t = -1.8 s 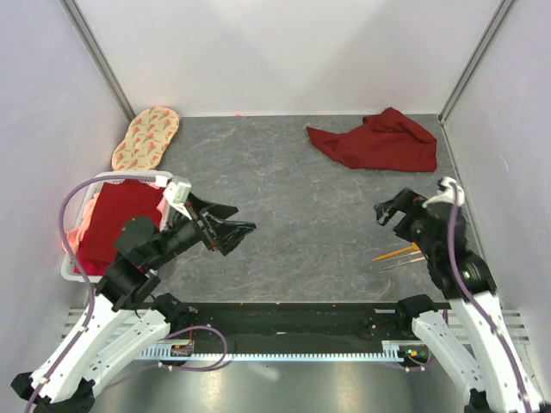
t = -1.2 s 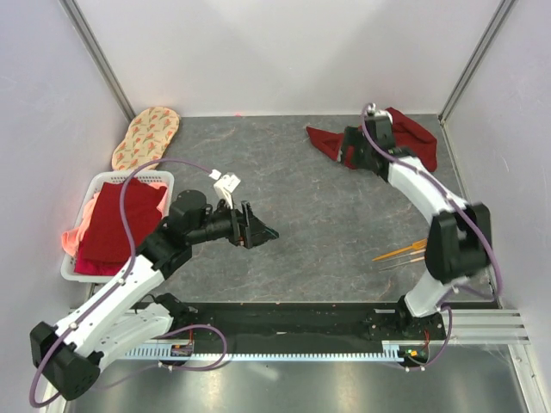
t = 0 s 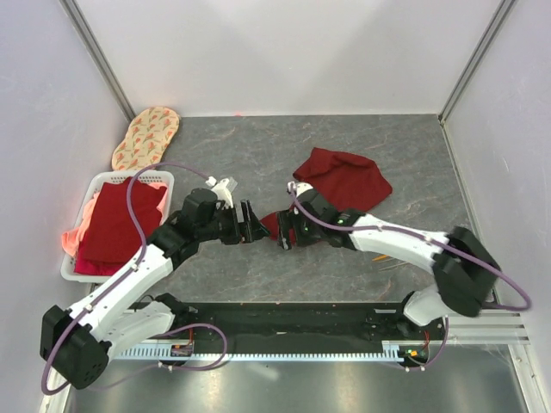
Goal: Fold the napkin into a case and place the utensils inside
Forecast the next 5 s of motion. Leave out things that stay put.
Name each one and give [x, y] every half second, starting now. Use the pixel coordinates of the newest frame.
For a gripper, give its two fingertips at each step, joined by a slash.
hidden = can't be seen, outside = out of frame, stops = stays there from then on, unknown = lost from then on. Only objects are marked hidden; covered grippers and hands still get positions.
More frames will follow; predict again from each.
dark red cloth napkin: [333, 191] [328, 197] [322, 203] [321, 203] [320, 203] [307, 196] [289, 186] [302, 206] [310, 217] [310, 217] [304, 202]
robot's left gripper: [251, 234]/[269, 232] [247, 255]/[266, 248] [253, 244]/[267, 236] [260, 237]/[271, 229] [263, 228]/[263, 228] [239, 198]/[239, 198] [170, 168]/[170, 168] [207, 197]/[207, 197] [228, 229]/[228, 229] [235, 244]/[235, 244] [236, 242]/[236, 242]
robot's right gripper: [280, 241]/[301, 235] [302, 189]/[330, 187] [292, 168]/[314, 161] [301, 166]/[316, 163] [314, 167]/[314, 167] [347, 121]/[347, 121] [418, 123]/[418, 123] [372, 106]/[372, 106] [335, 162]/[357, 162] [316, 230]/[338, 227] [299, 205]/[321, 202]

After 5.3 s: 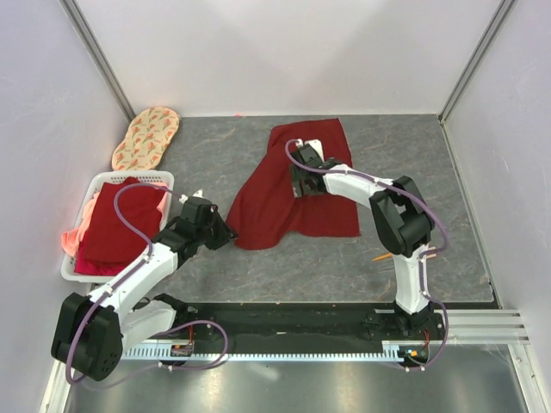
dark red cloth napkin: [298, 188] [299, 191] [299, 191] [299, 192] [301, 195] [300, 195] [300, 195] [313, 183] [308, 199] [301, 202] [293, 204]
robot's left gripper: [236, 235]/[236, 235] [240, 246]/[240, 246] [241, 246]/[241, 246] [239, 246]/[239, 246] [223, 250]/[234, 242] [215, 259]/[226, 251] [223, 253]/[223, 253] [220, 197]/[220, 197] [142, 174]/[142, 174] [200, 140]/[200, 140] [216, 146]/[216, 146]
robot's right gripper: [305, 191]/[329, 187] [361, 216]/[382, 221] [369, 227]/[381, 231] [372, 228]/[372, 228] [376, 227]/[376, 227] [376, 226]/[376, 226] [375, 227]/[375, 227] [389, 185]/[389, 185] [490, 159]/[490, 159] [393, 153]/[393, 153] [349, 138]/[349, 138]

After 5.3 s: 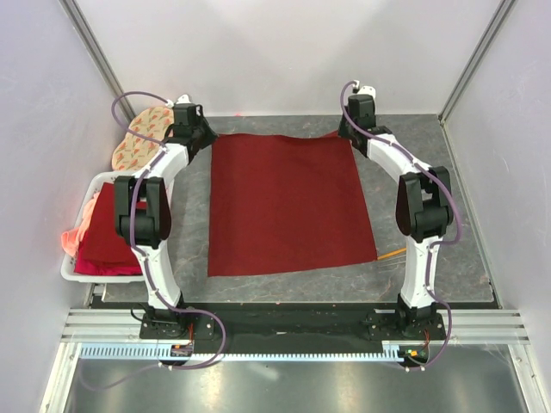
dark red cloth napkin: [288, 206] [286, 194] [287, 201] [288, 210] stops
robot's left gripper: [215, 135]/[215, 135] [210, 124]/[210, 124] [208, 167]/[208, 167] [212, 218]/[212, 218] [209, 224]/[209, 224] [208, 236]/[208, 236] stops
robot's right gripper: [345, 128]/[345, 128] [345, 116]/[345, 116] [360, 155]/[360, 155] [367, 205]/[367, 205] [370, 215]/[370, 215] [371, 229]/[371, 229] [368, 238]/[368, 238] [371, 227]/[371, 227] [371, 238]/[371, 238] stops

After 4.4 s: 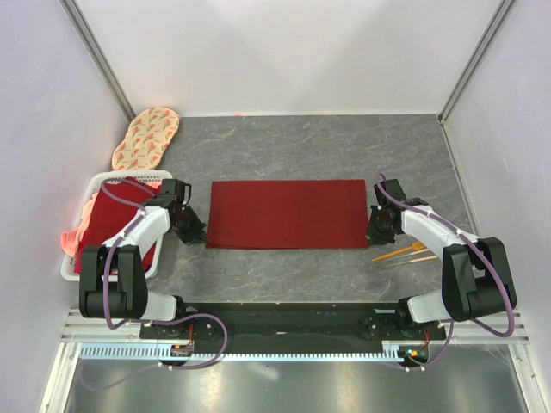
dark red cloth napkin: [288, 214] [288, 213] [288, 212] [288, 200] [288, 202] [288, 210] [288, 211] [287, 212] stops
robot's left gripper: [207, 240]/[207, 240] [207, 238]/[207, 238] [206, 187]/[206, 187] [208, 136]/[208, 136] [209, 192]/[209, 192] [209, 225]/[209, 225] [204, 228]/[204, 228] [206, 237]/[206, 237] stops
robot's right gripper: [369, 243]/[369, 243] [369, 240]/[369, 240] [368, 174]/[368, 174] [357, 120]/[357, 120] [362, 179]/[362, 179] [364, 226]/[364, 226] [365, 225]/[365, 225] [365, 233]/[365, 233] [365, 234]/[365, 234] [367, 232]/[367, 232] [367, 229]/[367, 229]

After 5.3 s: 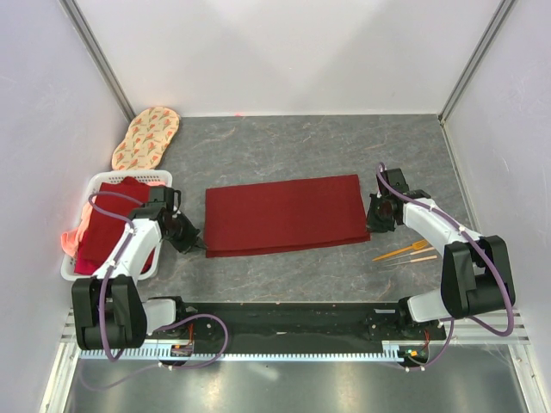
robot's left gripper: [205, 247]/[205, 247] [208, 247]/[208, 247] [207, 244]/[207, 244] [201, 253]/[210, 244] [214, 234]/[214, 234] [215, 223]/[215, 223] [221, 191]/[221, 191] [211, 194]/[211, 194] [211, 192]/[211, 192] [260, 198]/[262, 197] [266, 209]/[270, 208]
robot's right gripper: [368, 230]/[368, 230] [367, 231]/[367, 231] [367, 232]/[367, 232] [363, 229]/[379, 233] [354, 221]/[362, 223] [352, 207]/[363, 210] [349, 180]/[352, 181] [351, 182]/[353, 182] [350, 179]/[354, 180] [349, 185]/[365, 187] [354, 207]/[369, 209]

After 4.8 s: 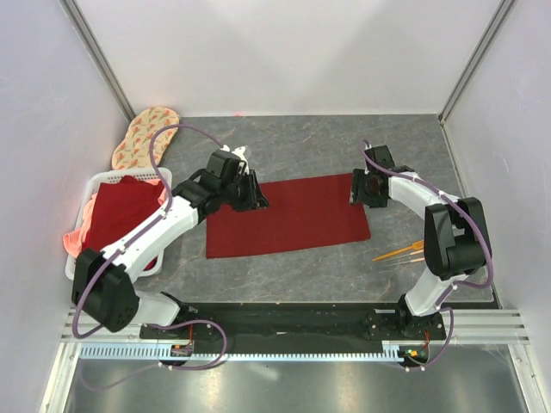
dark red cloth napkin: [286, 216] [286, 215] [290, 215] [308, 214] [318, 213] [302, 214] [293, 215] [285, 216] stops
robot's left gripper: [264, 205]/[267, 204] [268, 215]/[271, 214] [269, 213]/[272, 213] [267, 213]/[269, 212] [264, 212]/[266, 212] [253, 232]/[254, 232] [246, 227]/[248, 226] [247, 236]/[248, 235] [248, 236]/[249, 235] [246, 237]/[248, 236] [233, 215]/[237, 212]
robot's right gripper: [353, 203]/[369, 206] [354, 207]/[366, 208] [356, 209]/[358, 209] [378, 209]/[378, 209] [391, 202]/[391, 202] [346, 194]/[346, 194] [292, 203]/[292, 203] [269, 209]/[269, 209] [257, 211]/[257, 211] [254, 214]/[255, 215] [252, 208]/[266, 210]

